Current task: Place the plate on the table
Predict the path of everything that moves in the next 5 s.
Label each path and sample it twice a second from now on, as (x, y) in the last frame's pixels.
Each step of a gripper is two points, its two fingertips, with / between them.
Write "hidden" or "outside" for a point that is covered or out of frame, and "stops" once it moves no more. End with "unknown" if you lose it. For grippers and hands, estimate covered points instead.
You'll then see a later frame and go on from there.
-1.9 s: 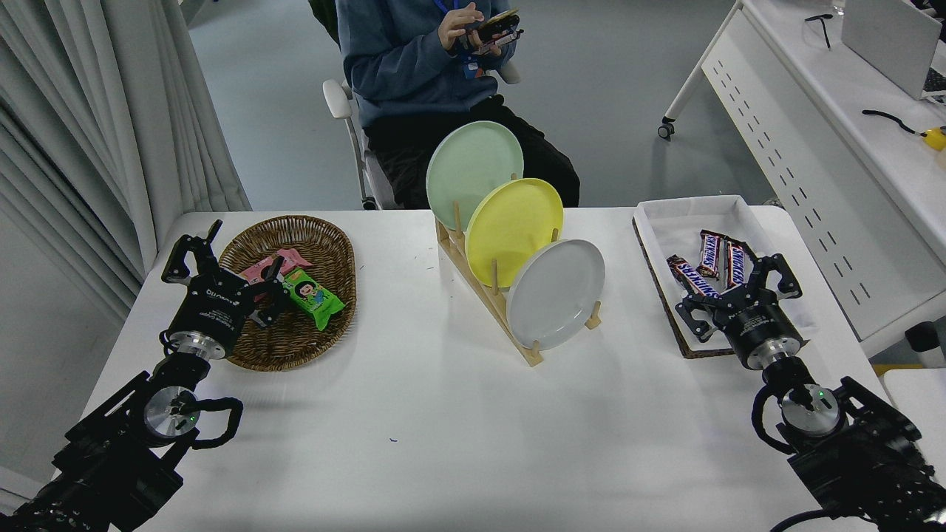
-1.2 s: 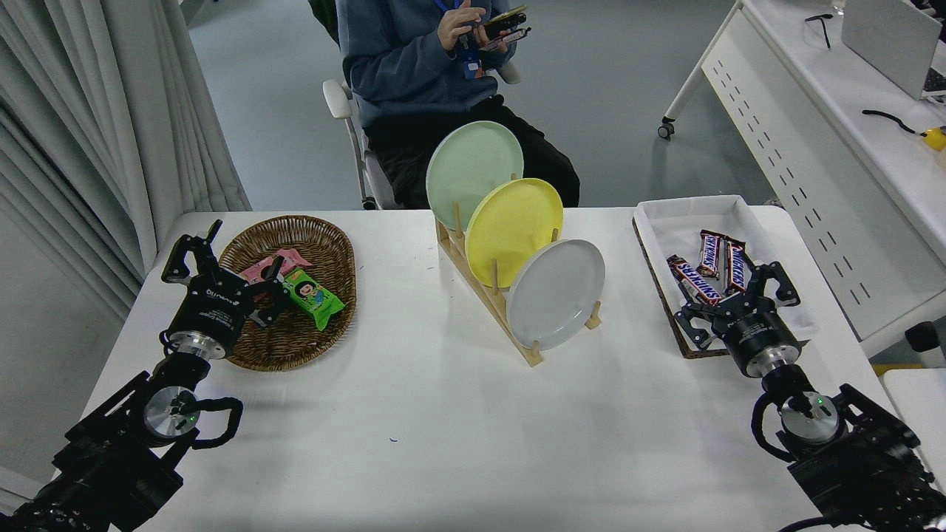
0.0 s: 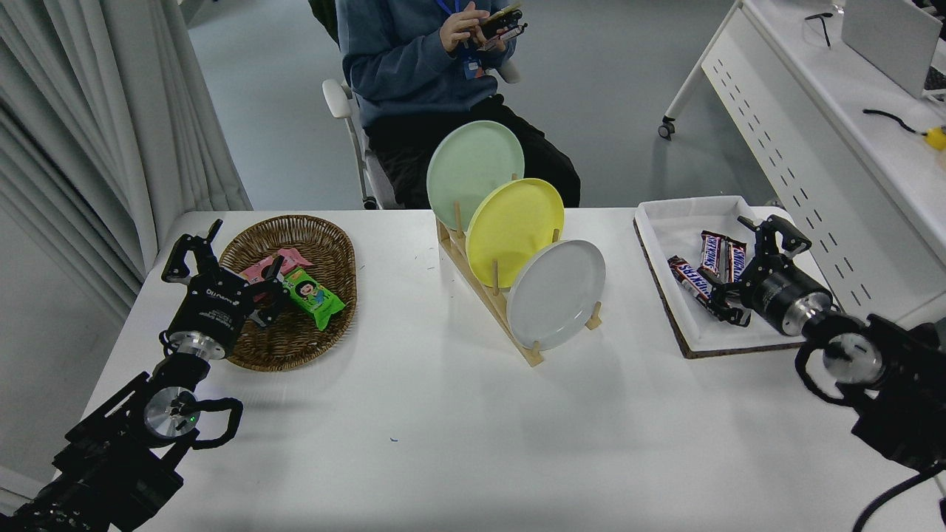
robot's right gripper: (750, 220)/(712, 267) (727, 212)/(718, 270) (697, 194)/(689, 256) (658, 192)/(655, 256) (595, 225)/(604, 287) (568, 219)/(586, 276) (561, 231)/(579, 288) (553, 224)/(570, 280) (560, 208)/(569, 256) (547, 220)/(554, 257) (541, 226)/(546, 253)

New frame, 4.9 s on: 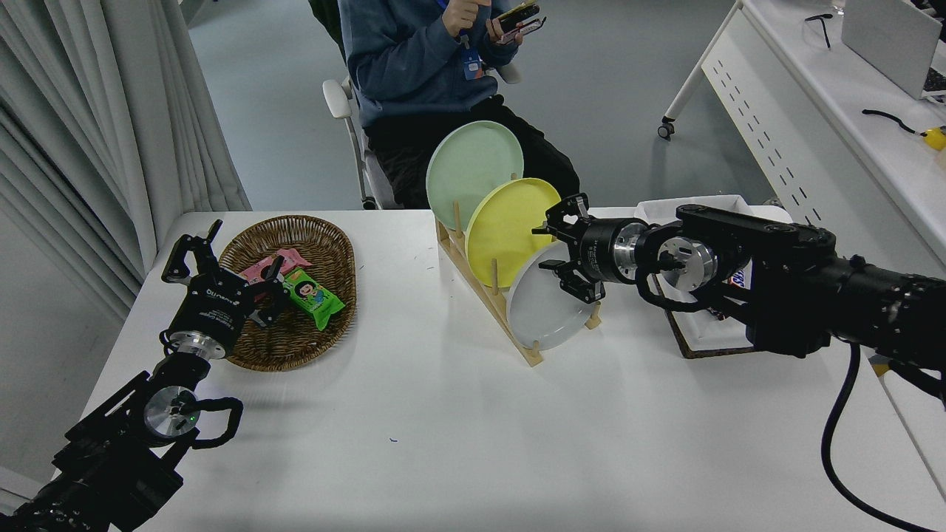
gray plate: (556, 294) (556, 294) (556, 294) (556, 294) (556, 294) (556, 294) (556, 294) (554, 294) (551, 296) (551, 253) (531, 191)
robot's right gripper: (541, 226)/(546, 254) (544, 227)/(547, 247) (549, 232)/(552, 249) (553, 230)/(555, 243) (555, 228)/(556, 239) (556, 230)/(557, 240) (559, 235)/(559, 242) (558, 234)/(558, 236) (559, 237)/(559, 237) (567, 192)/(567, 192) (549, 125)/(549, 125)

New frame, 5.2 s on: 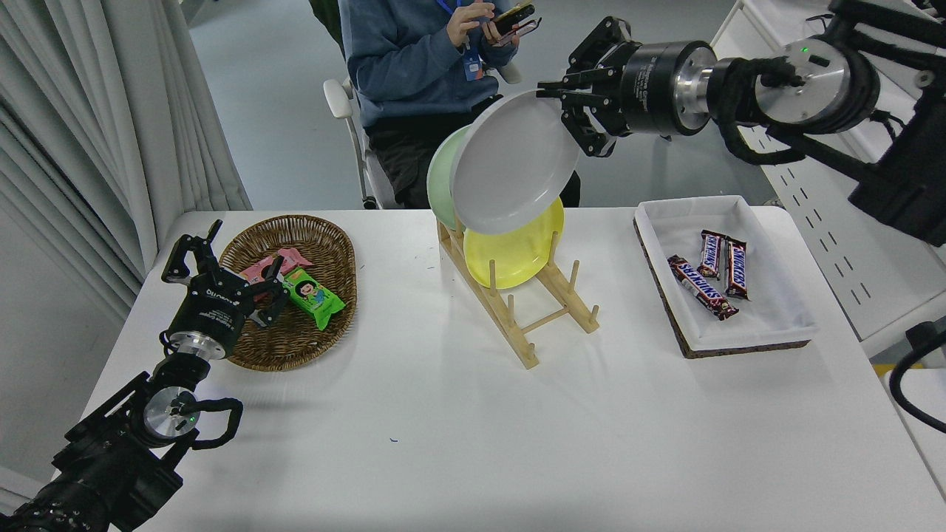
gray plate: (516, 163) (513, 144) (458, 245) (420, 346) (428, 400) (441, 435) (437, 440) (442, 431) stops
robot's right gripper: (547, 89)/(547, 89) (557, 76)/(557, 76) (505, 192)/(505, 192) (470, 288)/(470, 288) (479, 348)/(479, 348) (491, 384)/(491, 384) (489, 393)/(489, 393) (502, 387)/(502, 387) stops

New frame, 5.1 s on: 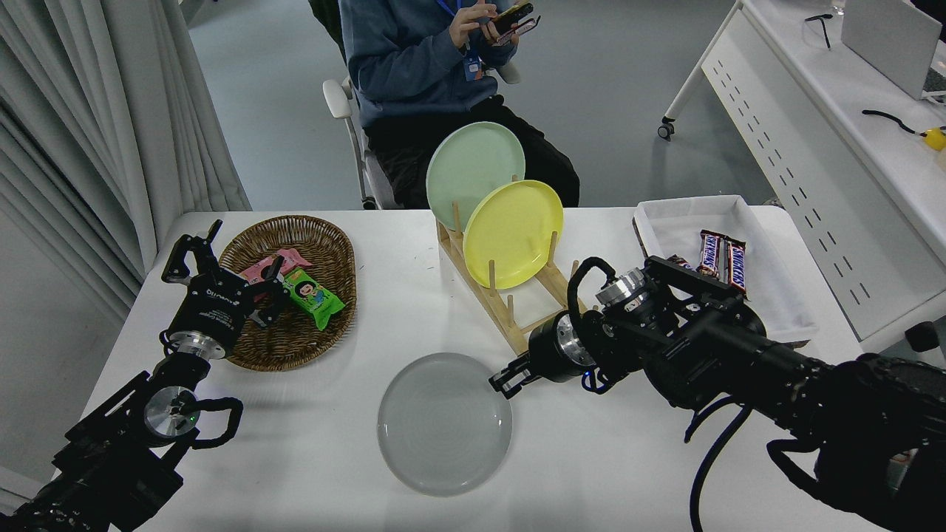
gray plate: (445, 424) (451, 433) (454, 440) (462, 445) stops
robot's right gripper: (502, 390)/(502, 390) (506, 398)/(506, 398) (531, 384)/(493, 416) (526, 374)/(490, 411) (496, 281)/(462, 326) (469, 237)/(438, 292) (502, 113)/(460, 171) outside/(577, 34) (722, 111)/(670, 163) (764, 200)/(704, 236) (777, 228)/(713, 254)

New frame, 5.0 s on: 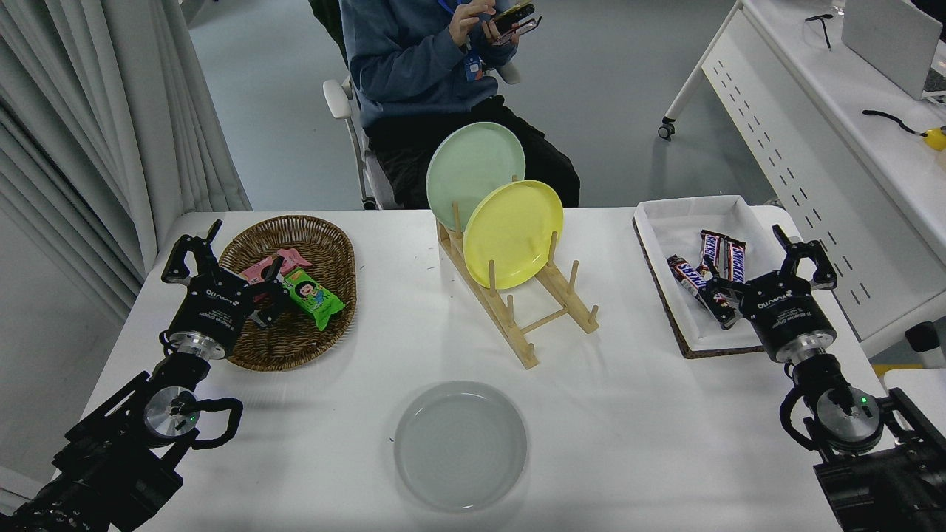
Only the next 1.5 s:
robot's right gripper: (777, 228)/(713, 255) (766, 240)/(705, 266) (743, 231)/(687, 261) (732, 233)/(677, 264)

